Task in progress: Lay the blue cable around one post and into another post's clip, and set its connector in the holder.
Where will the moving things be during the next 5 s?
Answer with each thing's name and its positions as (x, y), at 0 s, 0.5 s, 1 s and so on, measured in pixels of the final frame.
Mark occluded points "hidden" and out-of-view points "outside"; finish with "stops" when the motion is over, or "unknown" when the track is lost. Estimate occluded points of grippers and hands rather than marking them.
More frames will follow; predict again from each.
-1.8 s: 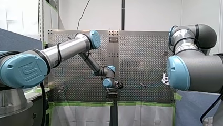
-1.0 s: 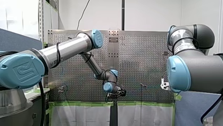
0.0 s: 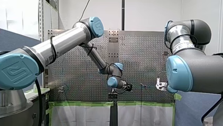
blue cable: (97, 86) (97, 86) (97, 86) (97, 86) (97, 86) (97, 85) (97, 84) (98, 80) (99, 77) (99, 73) (100, 70)
robot's left gripper: (132, 88) (137, 89) (136, 88) (135, 88) (135, 88) (134, 89) (132, 84) (127, 78) (121, 75) (118, 69) (114, 63)

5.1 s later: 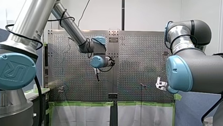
blue cable: (100, 69) (100, 66) (99, 68) (98, 72) (97, 75) (98, 75) (101, 75) (103, 75) (107, 75) (110, 76) (115, 73)
robot's left gripper: (113, 62) (110, 58) (107, 63) (101, 70) (98, 75) (98, 74) (98, 74) (98, 74) (97, 74) stops
robot's right gripper: (165, 85) (165, 85) (164, 85) (164, 85) (165, 85) (165, 82) (163, 74) (160, 69) (154, 63) (157, 61) (162, 52)

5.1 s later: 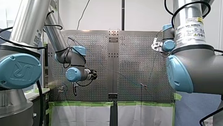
blue cable: (116, 73) (118, 74) (120, 74) stops
robot's right gripper: (163, 49) (169, 48) (172, 50) (171, 54) (169, 51) (166, 53) stops

